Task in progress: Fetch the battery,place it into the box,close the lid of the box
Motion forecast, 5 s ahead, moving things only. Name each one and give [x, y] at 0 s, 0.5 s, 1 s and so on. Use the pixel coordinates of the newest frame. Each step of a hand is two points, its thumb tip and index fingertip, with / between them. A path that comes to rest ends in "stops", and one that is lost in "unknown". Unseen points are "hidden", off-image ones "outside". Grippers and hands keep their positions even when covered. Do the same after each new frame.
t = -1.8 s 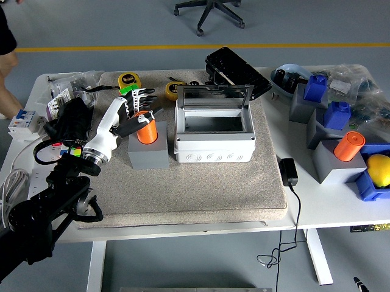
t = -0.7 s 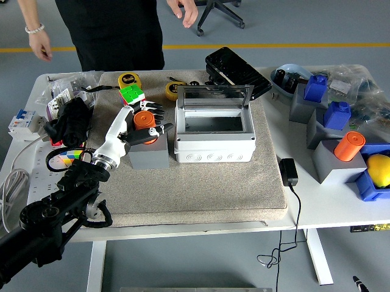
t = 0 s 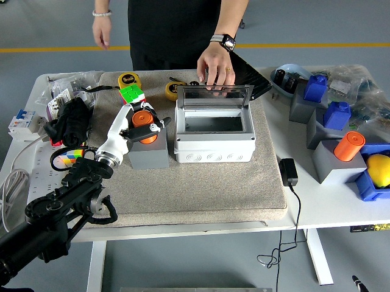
orange cylindrical battery: [144, 127] [146, 127] [166, 114] [189, 106] [224, 114] [207, 111] [203, 112] [200, 120] [196, 124] stops
left robot hand: [170, 119]/[157, 116] [169, 116]/[158, 117] [192, 108]/[183, 106] [219, 106]/[211, 100] [253, 126]/[247, 110] [231, 122]/[227, 109] [226, 123]/[222, 110] [235, 132]/[231, 110] [254, 131]/[248, 105] [255, 122]/[247, 95] [206, 120]/[202, 89]
human hand on the left: [107, 46]/[106, 50] [118, 41]/[116, 46] [119, 45]/[118, 50] [121, 48]/[120, 53] [122, 49]/[120, 54] [123, 50]/[121, 55] [122, 49]/[120, 54] [121, 50]/[119, 55] [122, 50]/[120, 55] stops
human hand on the right: [202, 82]/[209, 89] [200, 92]/[211, 102] [201, 92]/[210, 102] [202, 91]/[210, 101] [202, 91]/[210, 101] [201, 89]/[208, 99] stops

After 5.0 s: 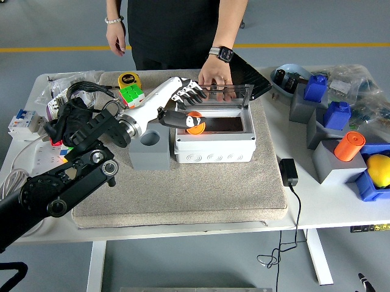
orange cylindrical battery: [195, 123] [195, 123] [212, 127] [222, 128] [222, 128] [222, 129] [222, 130] [222, 131] [223, 132] [224, 133] [225, 136]
white plastic box: [214, 131] [214, 131] [214, 131] [214, 131] [214, 131] [214, 132] [215, 133] [216, 134] [217, 135] [218, 136] [218, 139]
tinted transparent box lid: [214, 97] [214, 97] [214, 97] [214, 97] [214, 97] [214, 100] [215, 106] [216, 112] [217, 118] [218, 122] [218, 127]
left robot hand: [206, 120]/[202, 89] [189, 136]/[187, 111] [224, 143]/[226, 120] [251, 129]/[254, 106] [256, 103]/[251, 76] [247, 107]/[235, 81] [249, 114]/[235, 96] [253, 123]/[238, 108] [256, 131]/[242, 116] [257, 134]/[245, 119] [259, 132]/[247, 118]
human hand on the left: [124, 50]/[122, 55] [124, 51]/[122, 56] [123, 51]/[122, 56] [123, 52]/[122, 57] [123, 52]/[122, 57] [123, 52]/[122, 57] [123, 52]/[121, 57] [122, 51]/[121, 56] [122, 50]/[120, 55] [120, 47]/[119, 52] [119, 42]/[116, 46]
human hand on the right: [200, 88]/[205, 100] [200, 87]/[205, 100] [200, 87]/[205, 100] [201, 87]/[205, 100] [201, 87]/[205, 100] [201, 87]/[205, 100] [200, 88]/[205, 100] [200, 90]/[205, 101] [200, 93]/[205, 101] [202, 94]/[206, 103] [204, 97]/[207, 105]

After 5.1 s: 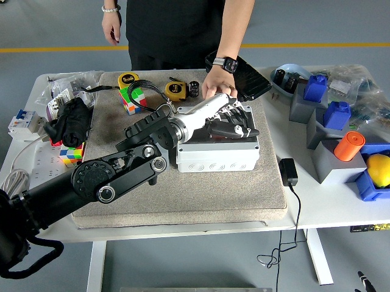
left robot hand: [259, 132]/[247, 118] [264, 106]/[259, 82] [175, 59]/[172, 48] [86, 45]/[93, 51] [54, 48]/[64, 57] [66, 49]/[72, 53] [69, 47]/[76, 52] [63, 43]/[69, 49] stops
right robot hand: [359, 272]/[356, 291] [358, 272]/[355, 291] [357, 272]/[354, 291] [356, 273]/[353, 291] [355, 273]/[352, 291] [356, 272]/[352, 290] [355, 267]/[350, 285] stops
human hand on the left: [118, 41]/[116, 45] [121, 42]/[119, 48] [126, 32]/[125, 36] outside outside outside outside outside outside outside outside
human hand on the right: [204, 97]/[208, 106] [205, 96]/[208, 105] [167, 74]/[172, 81] [42, 27]/[47, 34] outside outside outside outside outside outside outside

